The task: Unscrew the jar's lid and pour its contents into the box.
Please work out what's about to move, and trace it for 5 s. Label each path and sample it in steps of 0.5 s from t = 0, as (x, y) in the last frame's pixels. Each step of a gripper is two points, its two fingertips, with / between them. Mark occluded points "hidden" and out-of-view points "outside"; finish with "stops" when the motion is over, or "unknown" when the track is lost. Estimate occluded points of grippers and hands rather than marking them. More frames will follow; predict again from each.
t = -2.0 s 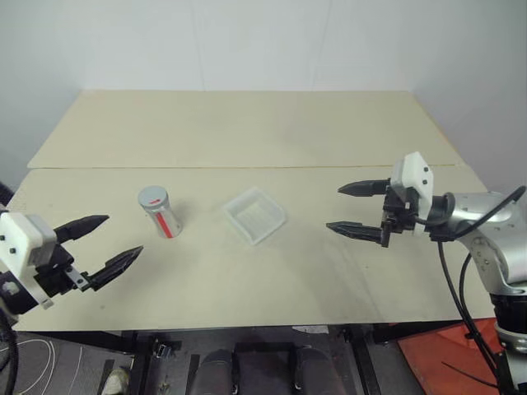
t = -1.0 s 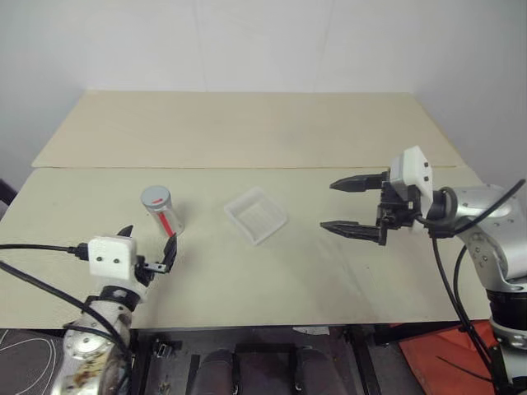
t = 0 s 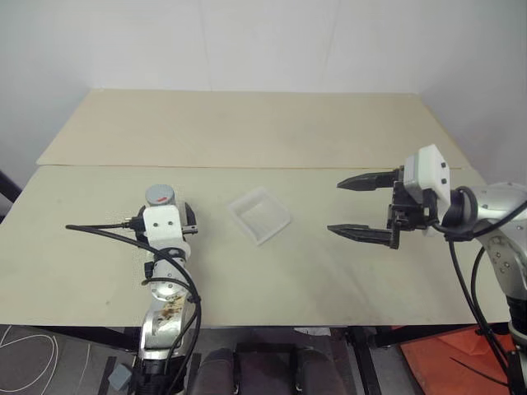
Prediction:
silver jar with red stripe: (168, 214) (168, 214) (186, 203) (216, 191) (229, 192) (229, 196) (227, 209) (223, 212) (224, 203) (227, 198) (215, 197)
gray lid with red mark: (160, 196) (160, 196) (180, 184) (210, 164) (224, 165) (225, 169) (223, 184) (220, 188) (221, 180) (225, 174) (212, 173)
left gripper: (145, 205)/(186, 202) (153, 203)/(184, 200) (172, 192)/(199, 192) (222, 178)/(232, 195) (236, 178)/(244, 198) (237, 180)/(244, 203) (235, 194)/(242, 220) (231, 197)/(239, 224) (233, 189)/(239, 211) (236, 185)/(242, 207) (222, 184)/(229, 205)
right gripper: (337, 186)/(327, 227) (339, 184)/(330, 225) (334, 177)/(324, 220) (259, 139)/(241, 179) (235, 143)/(215, 179) (223, 152)/(208, 184) (228, 160)/(227, 200) (245, 152)/(248, 199) (236, 146)/(225, 191) (218, 147)/(198, 185) (227, 147)/(210, 188)

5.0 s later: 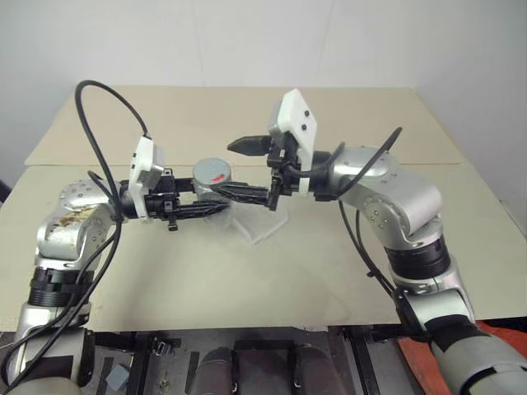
silver jar with red stripe: (215, 197) (211, 200) (225, 189) (224, 189) (218, 188) (217, 189) (220, 190) (221, 192) (221, 192) (220, 196) (203, 172)
gray lid with red mark: (212, 173) (206, 176) (221, 164) (220, 164) (214, 165) (213, 165) (216, 166) (218, 168) (218, 167) (245, 105) (326, 218)
left gripper: (222, 184)/(229, 205) (219, 187)/(226, 210) (234, 176)/(241, 197) (233, 177)/(240, 198) (227, 176)/(235, 197) (226, 177)/(233, 199) (229, 178)/(236, 199) (231, 179)/(238, 202) (231, 179)/(238, 201) (229, 185)/(236, 207) (208, 164)/(221, 179)
right gripper: (227, 147)/(210, 188) (278, 129)/(257, 160) (230, 138)/(212, 178) (216, 142)/(199, 179) (229, 144)/(214, 183) (252, 134)/(235, 168) (245, 142)/(235, 184) (221, 146)/(206, 185) (217, 151)/(207, 181) (244, 96)/(232, 117) (323, 212)/(314, 221)

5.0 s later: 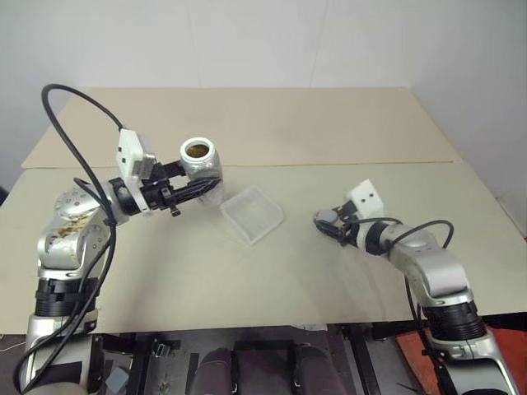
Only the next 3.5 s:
silver jar with red stripe: (203, 172) (200, 163) (254, 165) (259, 160) (213, 158) (196, 178) (196, 189) (195, 199)
gray lid with red mark: (326, 218) (330, 225) (336, 227) (334, 227) (332, 225) stops
left gripper: (208, 164)/(221, 179) (207, 149)/(216, 170) (270, 165)/(265, 173) (274, 160)/(269, 169) (213, 146)/(222, 162) (178, 174)/(201, 183) (157, 191)/(180, 213) (137, 207)/(158, 243)
right gripper: (323, 212)/(314, 221) (340, 200)/(318, 217) (298, 191)/(286, 217) (295, 193)/(282, 219) (301, 184)/(287, 212) (306, 182)/(292, 210) (314, 189)/(300, 217) (321, 196)/(308, 224)

